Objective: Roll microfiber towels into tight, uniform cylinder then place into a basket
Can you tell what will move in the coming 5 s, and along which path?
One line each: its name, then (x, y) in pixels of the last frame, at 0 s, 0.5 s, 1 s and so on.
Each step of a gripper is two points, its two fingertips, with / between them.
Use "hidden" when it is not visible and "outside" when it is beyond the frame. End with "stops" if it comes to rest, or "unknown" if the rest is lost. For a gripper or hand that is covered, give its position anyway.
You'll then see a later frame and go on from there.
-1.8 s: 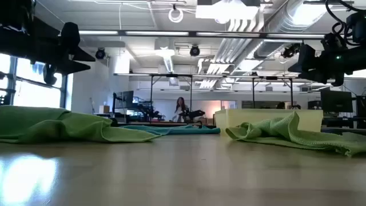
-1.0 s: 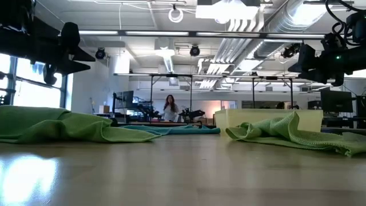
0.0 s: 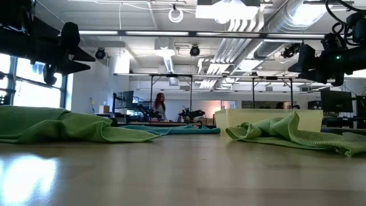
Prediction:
left gripper: (90, 68)/(95, 60) (90, 68)/(95, 60) (90, 68)/(95, 60) (90, 68)/(95, 60) (90, 68)/(95, 60) (91, 67)/(96, 59) (92, 64)/(96, 56) (93, 62)/(97, 53) (108, 54)/(112, 46) (124, 46)/(127, 39) (140, 38)/(142, 31)

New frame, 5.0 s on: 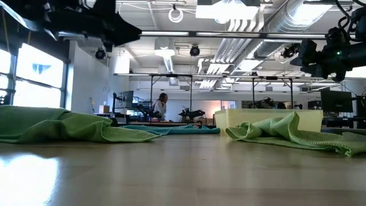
light green microfiber towel: (296, 137) (296, 137) (296, 137) (296, 137) (296, 137) (292, 137) (287, 139) (282, 140) (268, 140) (254, 141) (254, 141)
teal microfiber towel: (169, 130) (169, 130) (168, 130) (163, 130) (145, 129) (137, 129) stops
left gripper: (140, 38)/(142, 31) (167, 72)/(170, 68) (168, 107)/(172, 106) (145, 129)/(150, 129) (121, 128)/(127, 128) (122, 108)/(128, 105) (141, 76)/(145, 69) (160, 44)/(162, 33) (156, 45)/(158, 33) (153, 45)/(154, 34) (153, 46)/(155, 36)
right gripper: (289, 63)/(300, 69) (283, 47)/(291, 56) (289, 16)/(289, 26) (287, 9)/(284, 20) (261, 27)/(256, 42) (253, 58)/(246, 68) (256, 98)/(248, 98) (260, 137)/(250, 128) (243, 120)/(237, 114) (226, 102)/(224, 100) (233, 114)/(230, 111)

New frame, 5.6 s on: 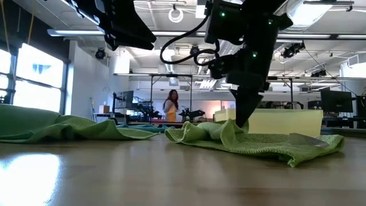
light green microfiber towel: (254, 141) (256, 138) (258, 115) (240, 115) (232, 115) (230, 115) (230, 116) (230, 115) (226, 108) (211, 82) (203, 69)
left gripper: (153, 48)/(156, 39) (155, 49)/(159, 43) (176, 82)/(181, 80) (186, 97)/(192, 93) (186, 120)/(190, 117) (190, 138)/(197, 139) (193, 140)/(196, 139) (182, 124)/(186, 122) (177, 70)/(180, 69) (170, 20)/(173, 18) (161, 5)/(164, 4)
right gripper: (240, 128)/(237, 125) (247, 109)/(244, 108) (232, 54)/(229, 52) (227, 46)/(224, 43) (225, 48)/(223, 46) (225, 50)/(222, 48) (225, 52)/(222, 50) (231, 48)/(229, 46) (249, 47)/(246, 44) outside outside

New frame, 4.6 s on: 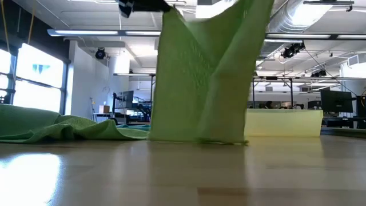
light green microfiber towel: (208, 76) (201, 67) (215, 72) (228, 83) (234, 92) (237, 103) (240, 116) (244, 128) (242, 133) (237, 132) (233, 132)
left gripper: (169, 11)/(172, 9) (159, 4)/(162, 2) (156, 1)/(159, 0) (149, 19)/(152, 17) (137, 47)/(141, 45) (139, 68)/(142, 65) (149, 83)/(152, 81) (159, 99)/(162, 97) (163, 105)/(166, 103) stops
right gripper: outside (253, 4)/(251, 2) (274, 8)/(271, 6) (309, 21)/(305, 16) (344, 36)/(338, 29) (351, 59)/(345, 52) (339, 87)/(334, 81) (327, 114)/(322, 110) (311, 123)/(307, 120) (301, 124)/(297, 121) (296, 124)/(292, 121)

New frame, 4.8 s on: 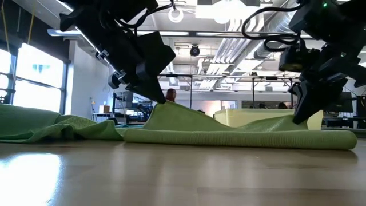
light green microfiber towel: (234, 132) (232, 133) (231, 133) (234, 136) (238, 138) (241, 138) (244, 140) (243, 141) (240, 144) (232, 144) (222, 144)
left gripper: (162, 104)/(165, 102) (162, 104)/(165, 102) (162, 104)/(165, 102) (161, 104)/(167, 105) (159, 113)/(168, 114) (161, 127)/(169, 127) (161, 134)/(170, 135) (165, 134)/(172, 133) (172, 132)/(177, 128) (160, 142)/(167, 139) (169, 123)/(174, 120)
right gripper: (297, 124)/(293, 121) (296, 124)/(292, 121) (295, 124)/(291, 121) (296, 124)/(292, 120) (299, 122)/(295, 119) (296, 127)/(292, 123) (291, 134)/(287, 131) (297, 133)/(293, 129) (309, 126)/(305, 123) (309, 139)/(304, 136) (286, 131)/(281, 128)

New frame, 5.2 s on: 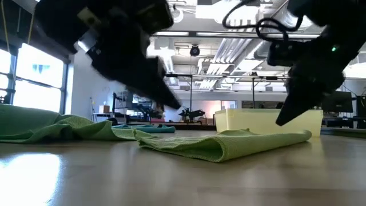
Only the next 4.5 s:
light green microfiber towel: (221, 144) (221, 144) (223, 142) (239, 144) (255, 146) (267, 148) (267, 148) (266, 148) (263, 147) (259, 147)
left gripper: (177, 109)/(181, 106) (167, 135)/(174, 131) (164, 130)/(169, 126) (164, 127)/(170, 122) (164, 124)/(170, 118) (166, 119)/(173, 113) (176, 111)/(187, 104) (186, 103)/(201, 95) (187, 112)/(202, 105) (186, 126)/(201, 119)
right gripper: (280, 126)/(276, 122) (311, 147)/(305, 142) (285, 138)/(282, 133) (288, 138)/(282, 134) (292, 138)/(282, 134) (297, 139)/(288, 137) (305, 146)/(317, 149) (312, 153)/(345, 161) (311, 154)/(347, 164) (307, 154)/(342, 164)

